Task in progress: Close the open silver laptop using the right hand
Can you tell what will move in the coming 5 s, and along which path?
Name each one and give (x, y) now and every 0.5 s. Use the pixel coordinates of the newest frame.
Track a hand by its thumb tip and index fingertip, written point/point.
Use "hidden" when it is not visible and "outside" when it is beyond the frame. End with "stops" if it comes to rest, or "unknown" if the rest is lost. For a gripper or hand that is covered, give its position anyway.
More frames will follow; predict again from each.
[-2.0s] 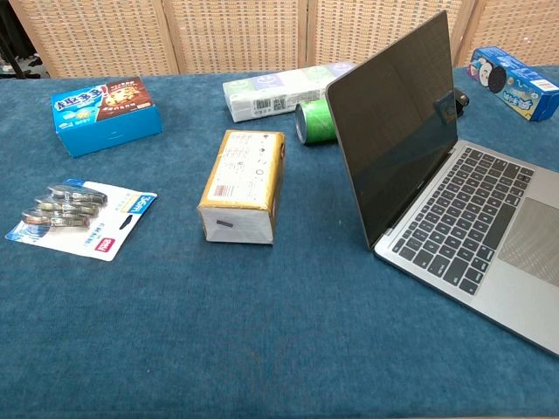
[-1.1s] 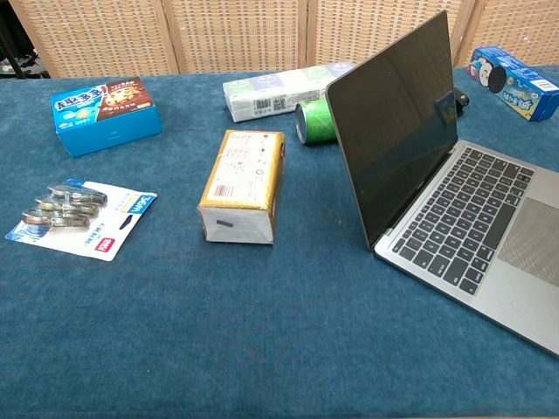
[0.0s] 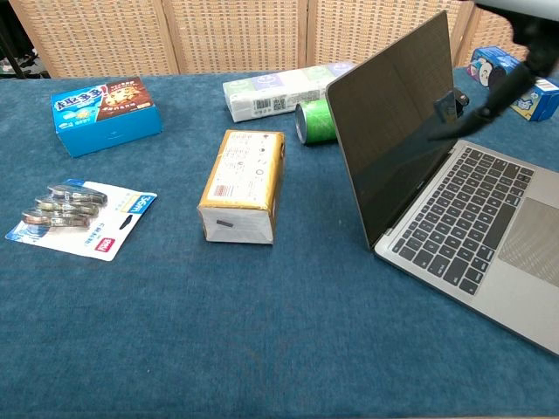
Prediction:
silver laptop: (458, 193) (458, 193) (458, 193) (458, 193) (458, 193) (460, 192) (463, 191) (469, 190) (473, 190) (474, 189) (480, 189)
right robot hand: (429, 138)/(384, 0) (383, 119)/(325, 0) (365, 132)/(303, 35) (349, 145)/(289, 62) (354, 147)/(308, 86) (374, 149)/(336, 92) (392, 137)/(356, 84) (422, 129)/(389, 78) (447, 113)/(415, 64) (460, 108)/(426, 60) (484, 102)/(447, 56)

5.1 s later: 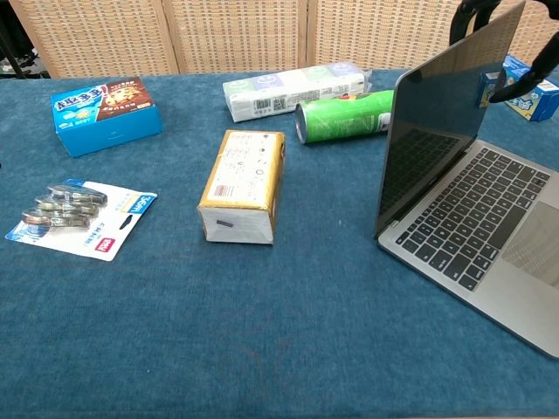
silver laptop: (481, 189) (490, 194) (499, 201) (509, 209) (514, 215) (518, 221) (519, 224) (518, 226) (518, 227) stops
right robot hand: (489, 100)/(451, 55) (520, 110)/(480, 63) (554, 122)/(514, 74) (557, 124)/(552, 69) outside outside outside outside outside outside outside
left robot hand: outside (2, 168)/(1, 132) (4, 170)/(4, 134) (5, 172)/(5, 137) (5, 172)/(6, 138) (5, 172)/(7, 139) (5, 173)/(7, 139) (7, 175)/(9, 142) (10, 178)/(12, 145) stops

